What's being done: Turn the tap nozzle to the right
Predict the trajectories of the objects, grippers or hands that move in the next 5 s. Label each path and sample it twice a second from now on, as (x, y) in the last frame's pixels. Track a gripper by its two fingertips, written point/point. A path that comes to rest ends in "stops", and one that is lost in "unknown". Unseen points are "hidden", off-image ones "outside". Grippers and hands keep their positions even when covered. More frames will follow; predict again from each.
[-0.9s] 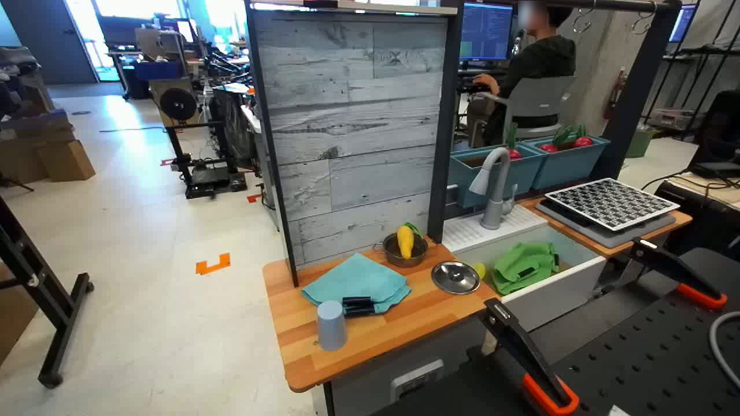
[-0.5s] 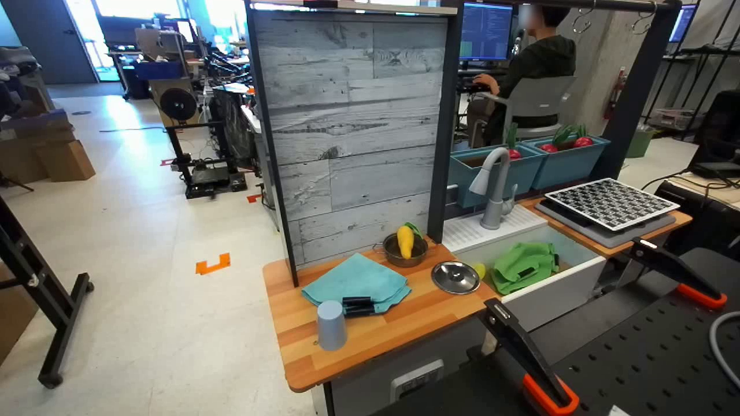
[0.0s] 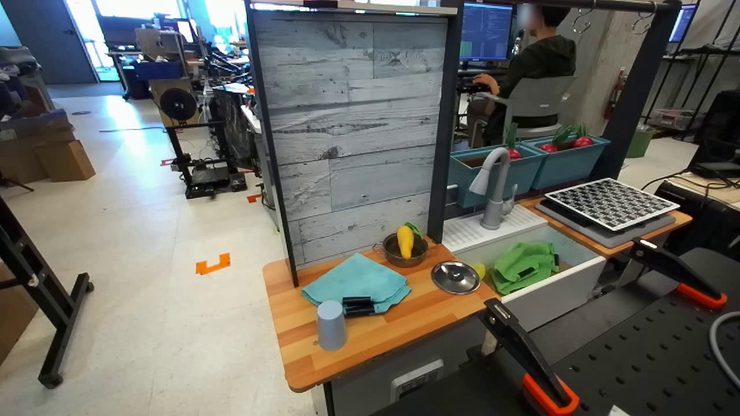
gripper: outside outside (599, 58)/(539, 64) (569, 101)/(514, 102) (554, 131)/(504, 129) (533, 155)/(489, 149) (527, 165)/(484, 158) (509, 167)/(486, 163) (492, 163)/(488, 163) (510, 169)/(484, 165) (499, 172)/(487, 170)

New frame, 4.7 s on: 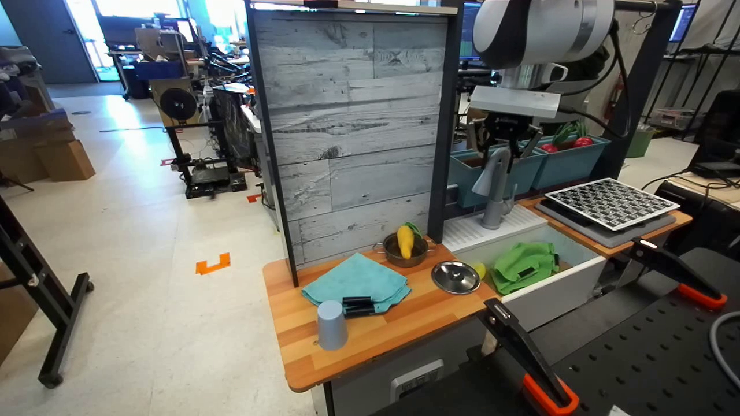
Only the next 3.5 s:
gripper: (509, 171)/(484, 167) (498, 172)/(487, 171) (500, 173)/(489, 172) (518, 177)/(507, 176) (524, 178)/(507, 176) (548, 180)/(508, 176) (551, 180)/(509, 176) (551, 171)/(509, 167)

